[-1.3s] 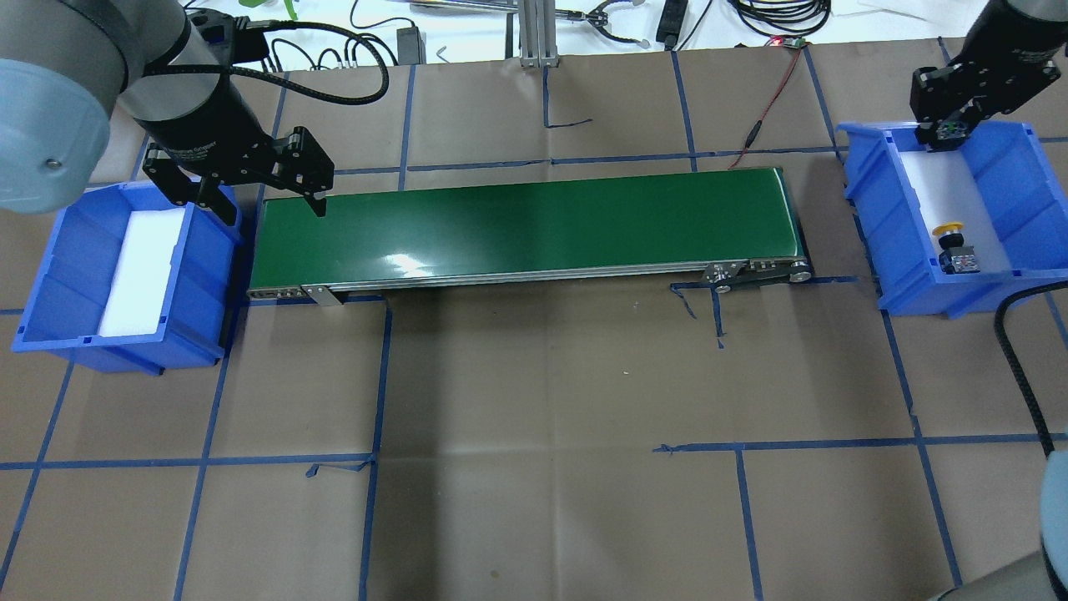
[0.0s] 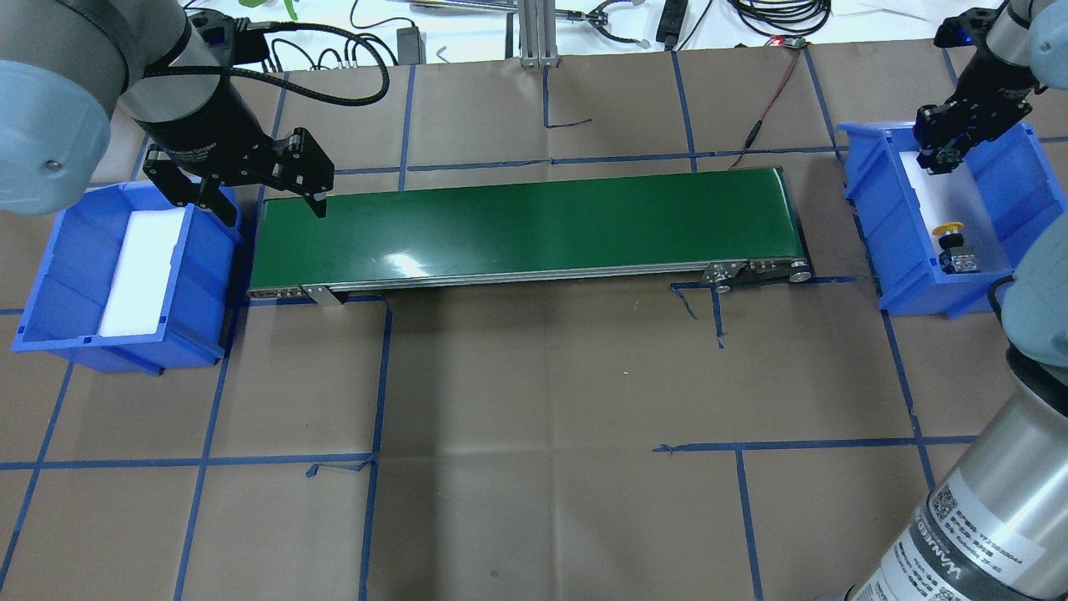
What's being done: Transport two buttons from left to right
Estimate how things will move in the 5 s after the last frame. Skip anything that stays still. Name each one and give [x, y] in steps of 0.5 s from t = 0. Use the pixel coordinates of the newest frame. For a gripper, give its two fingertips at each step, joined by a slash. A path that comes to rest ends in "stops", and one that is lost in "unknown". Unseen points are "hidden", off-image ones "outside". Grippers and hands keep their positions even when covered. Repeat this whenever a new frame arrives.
red-capped push button: [936, 154] [936, 170] [934, 183] [931, 186] [929, 187] [929, 187] [929, 187] [929, 187] [929, 187] hidden hidden
robot's right gripper: [927, 161]/[953, 158] [922, 185]/[948, 183] [922, 195]/[948, 193] [919, 197]/[966, 193] [927, 170]/[988, 165] [963, 107]/[1035, 99] [909, 83]/[994, 80] [723, 134]/[811, 131] [717, 182]/[812, 177] [720, 210]/[811, 197] [720, 212]/[809, 197]

